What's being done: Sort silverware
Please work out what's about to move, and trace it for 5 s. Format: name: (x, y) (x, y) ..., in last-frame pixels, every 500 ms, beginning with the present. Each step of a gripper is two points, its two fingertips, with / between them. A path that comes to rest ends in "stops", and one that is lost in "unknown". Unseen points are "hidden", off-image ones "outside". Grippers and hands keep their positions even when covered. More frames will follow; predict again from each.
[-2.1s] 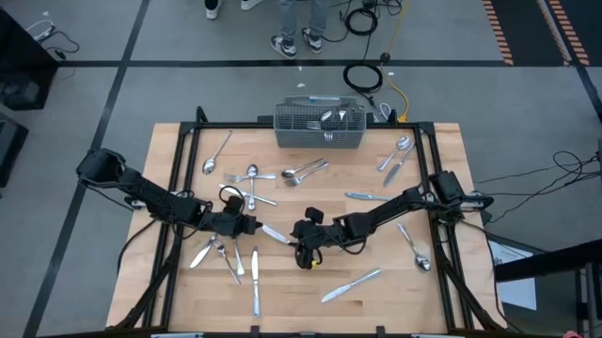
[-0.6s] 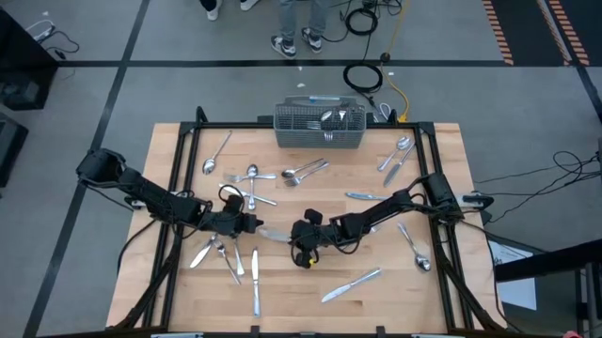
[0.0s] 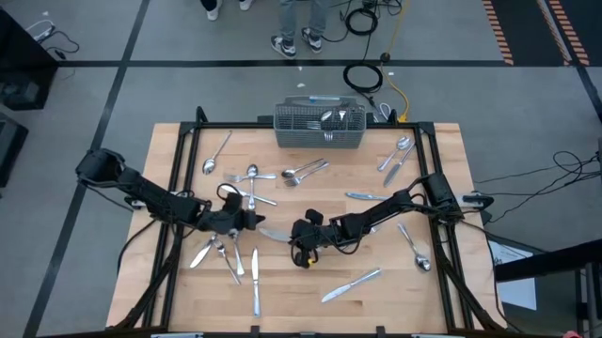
silver table knife: (289, 239) (283, 233) (278, 212) (276, 188) (275, 155) (281, 121) (288, 107) (283, 103) (278, 98) (274, 96) (271, 98)
robot's left gripper: (265, 216)/(266, 217) (259, 194)/(260, 194) (253, 185)/(253, 185) (251, 182)/(251, 183) stops
robot's right gripper: (288, 240)/(288, 239) (281, 233)/(281, 232) (273, 213)/(274, 212) (276, 192)/(277, 191) (276, 159)/(276, 158) (288, 123)/(288, 122) (297, 103)/(298, 103) (276, 101)/(276, 100) (277, 92)/(277, 91) (278, 95)/(278, 94) (271, 97)/(272, 97)

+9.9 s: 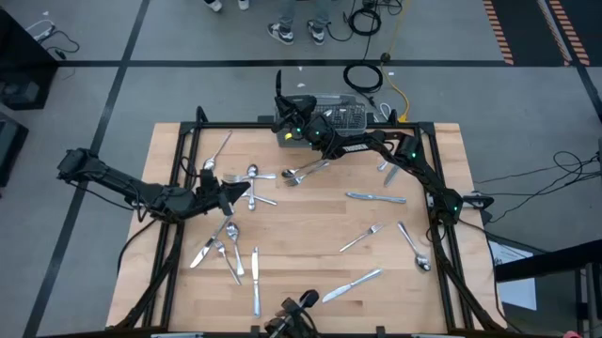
silver table knife: (279, 95) (280, 92) (281, 88) (280, 85) (275, 92) (289, 101) (284, 103) (287, 101) (286, 103) (286, 104) (283, 116)
robot's right gripper: (277, 94)/(279, 93) (277, 91)/(279, 90) (280, 89)/(281, 89) (282, 81)/(282, 81) (270, 94)/(270, 94) (287, 101)/(287, 101) (286, 99)/(286, 99) (287, 99)/(287, 99) (285, 105)/(285, 105) (284, 110)/(284, 110) (283, 112)/(284, 111)

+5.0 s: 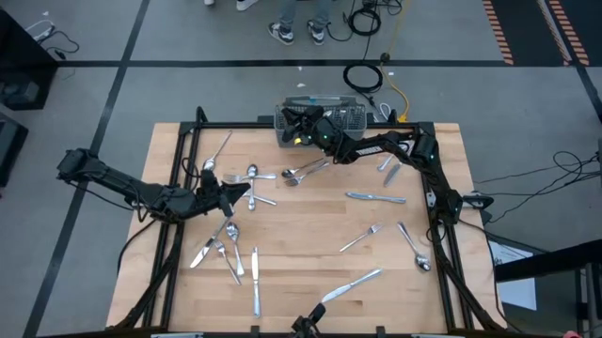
robot's left gripper: (250, 184)/(251, 185) (250, 184)/(251, 185) (251, 185)/(251, 187) (253, 191)/(253, 193) (254, 196)/(254, 198) (253, 192)/(253, 193) stops
robot's right gripper: (283, 112)/(284, 111) (279, 110)/(281, 109) (304, 128)/(306, 125) (367, 198)/(368, 196) (372, 237)/(373, 231) (364, 243)/(362, 235) (365, 238)/(364, 233) (366, 230)/(366, 230) (357, 192)/(357, 192) (369, 118)/(369, 118) (356, 112)/(356, 112)

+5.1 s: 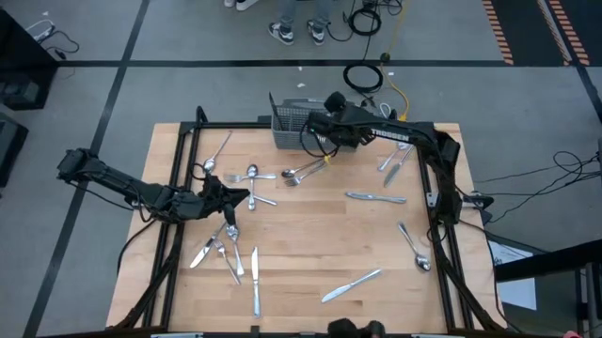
robot's right gripper: (356, 110)/(356, 110) (355, 112)/(355, 112) (357, 119)/(357, 119) (357, 123)/(355, 121) (353, 113)/(348, 107) (385, 100)/(392, 93) (394, 141)/(401, 140) (385, 153)/(392, 155) (378, 151)/(385, 156) (385, 147)/(393, 154) (388, 147)/(396, 154)

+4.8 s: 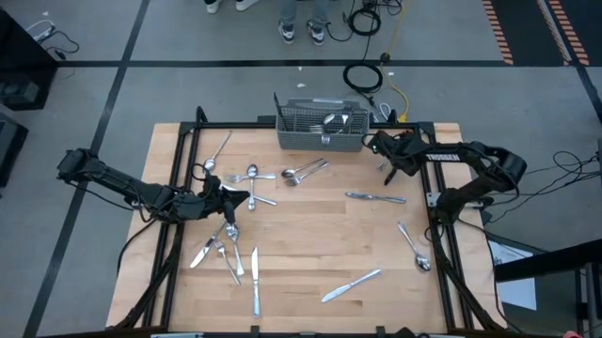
silver spoon: (394, 153) (394, 153) (393, 150) (387, 124) (372, 98) (325, 90) (305, 100) (296, 107) (293, 111) stops
robot's right gripper: (390, 145)/(398, 152) (386, 154)/(393, 159) (388, 157)/(389, 157) (387, 128)/(387, 128) (378, 89)/(378, 89) (313, 88)/(313, 88) (308, 104)/(308, 104) (289, 106)/(289, 106) (293, 112)/(293, 112) (295, 111)/(295, 111) (296, 116)/(296, 116)

